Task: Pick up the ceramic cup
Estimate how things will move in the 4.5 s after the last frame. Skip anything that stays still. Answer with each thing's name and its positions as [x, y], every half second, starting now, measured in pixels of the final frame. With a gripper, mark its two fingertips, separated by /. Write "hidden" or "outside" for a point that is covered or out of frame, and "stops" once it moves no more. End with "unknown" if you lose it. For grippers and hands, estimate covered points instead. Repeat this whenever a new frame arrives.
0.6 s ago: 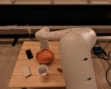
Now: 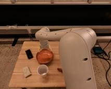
white cup: [43, 71] [43, 71] [43, 71] [43, 71] [43, 71] [43, 71] [43, 70] [43, 70] [43, 68] [43, 65]
robot's right gripper: [39, 52]/[50, 51] [39, 52]/[50, 51] [39, 52]/[50, 51] [39, 52]/[51, 51] [40, 57]/[52, 55] [41, 64]/[54, 61] [42, 69]/[55, 66] [44, 70]/[53, 69] [47, 70]/[50, 69] [48, 66]/[49, 66]

